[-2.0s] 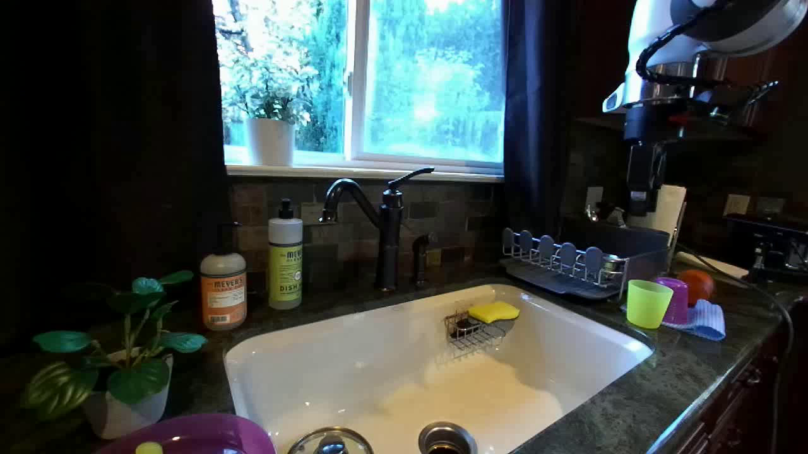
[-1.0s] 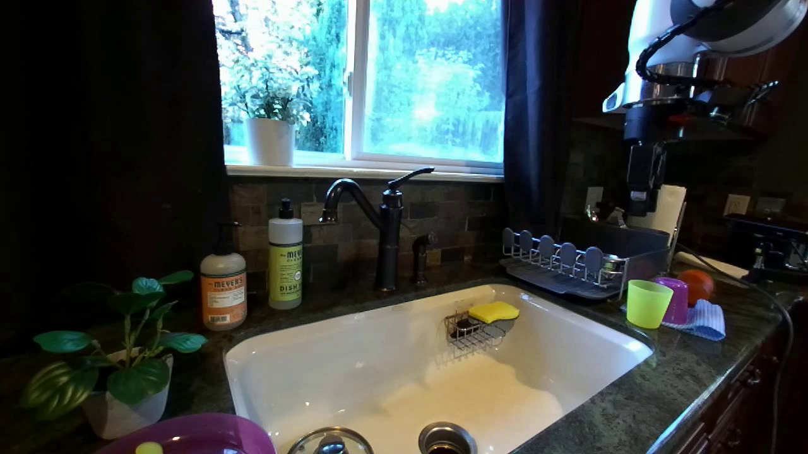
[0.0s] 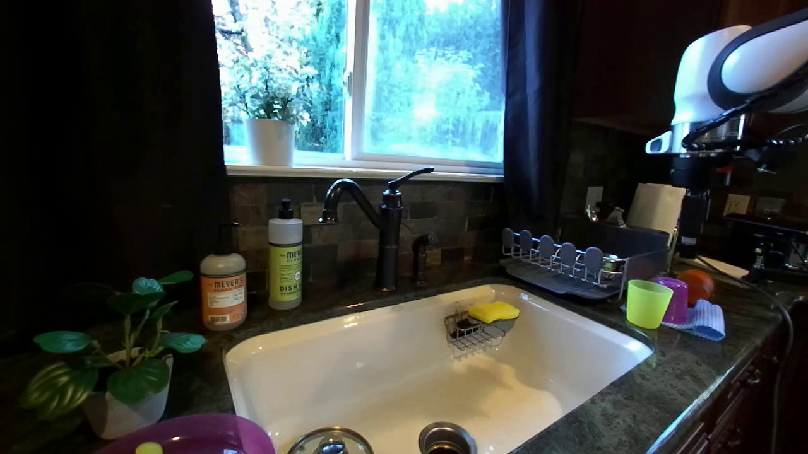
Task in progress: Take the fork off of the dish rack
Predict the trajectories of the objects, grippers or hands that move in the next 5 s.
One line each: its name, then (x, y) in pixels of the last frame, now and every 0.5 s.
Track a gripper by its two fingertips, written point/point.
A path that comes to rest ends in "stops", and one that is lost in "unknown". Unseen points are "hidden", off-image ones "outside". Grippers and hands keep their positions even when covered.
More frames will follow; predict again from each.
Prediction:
gripper: (690, 247)/(686, 258) (704, 244)/(698, 253) (759, 255)/(741, 264) (776, 258)/(747, 265) (788, 229)/(742, 232) (780, 183)/(729, 185) (779, 179)/(728, 181) (760, 161)/(713, 167) (706, 162)/(666, 172) (708, 162)/(667, 171) (692, 177)/(652, 185)

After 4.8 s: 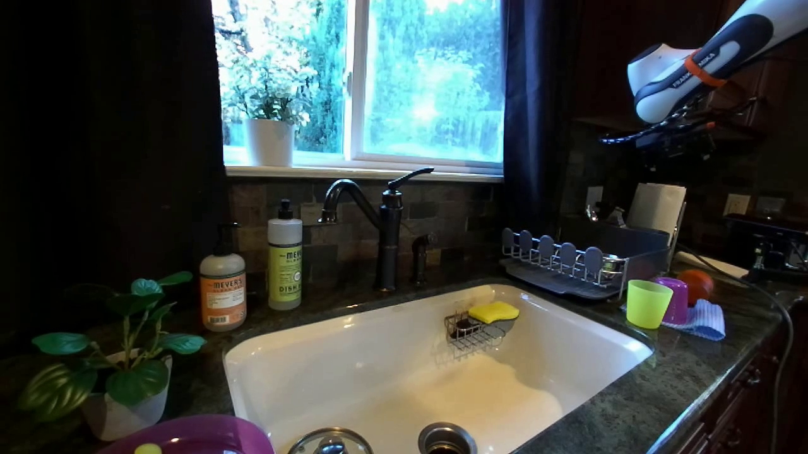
metal fork: (621, 233) (621, 233) (621, 233) (621, 233) (621, 233) (621, 233) (623, 231) (631, 211) (632, 194) (647, 196) (687, 214)
gripper: (704, 164)/(664, 174) (680, 195)/(641, 201) (653, 202)/(617, 203) (647, 204)/(612, 204) (639, 210)/(607, 208) (636, 215)/(618, 214) (628, 214)/(625, 214) (632, 185)/(630, 185) (620, 151)/(619, 151) (630, 171)/(628, 171) (663, 191)/(662, 191)

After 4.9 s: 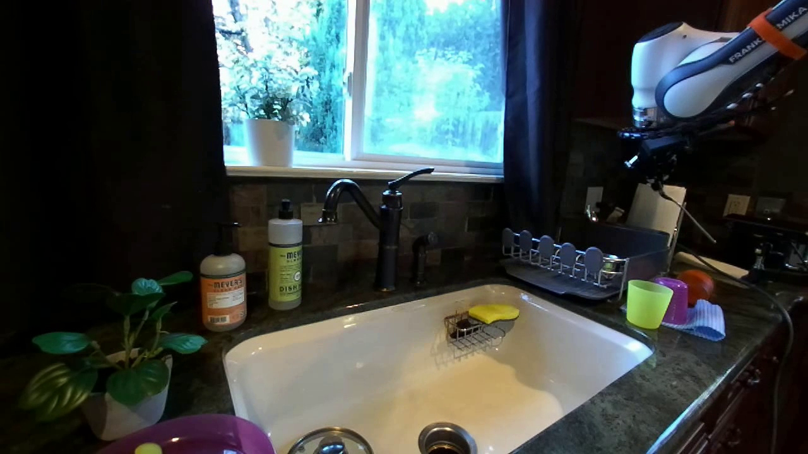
metal fork: (684, 213) (696, 218) (714, 234) (734, 255) (734, 263) (720, 272) (723, 285) (720, 308) (718, 323) stops
gripper: (657, 187)/(656, 187) (667, 197)/(665, 198) (673, 212)/(672, 213) (694, 239)/(694, 240) (697, 249)/(697, 250) (687, 263)/(688, 264) (701, 276)/(703, 276) (699, 304)/(701, 305) (690, 316)/(692, 317) (696, 308)/(698, 309) (695, 307)/(697, 308)

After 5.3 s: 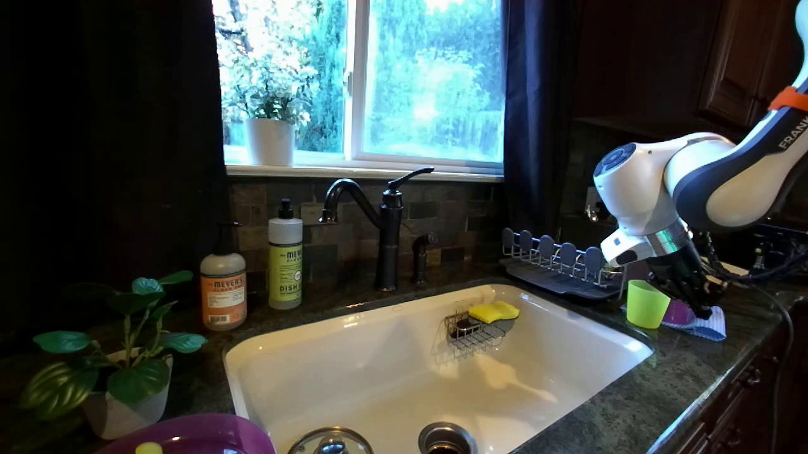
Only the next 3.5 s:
metal fork: (723, 323) (713, 323) (702, 323) (711, 325) (720, 330) (723, 337) stops
purple plastic cup: (675, 303) (671, 301) (666, 299) (667, 299) (665, 299) (661, 297) stops
gripper: (701, 313)/(703, 313) (695, 317)/(697, 318) (677, 313)/(679, 313) (690, 312)/(692, 312) (698, 318)/(700, 318) (696, 322)/(709, 324) (679, 324)/(715, 332) (650, 325)/(699, 338)

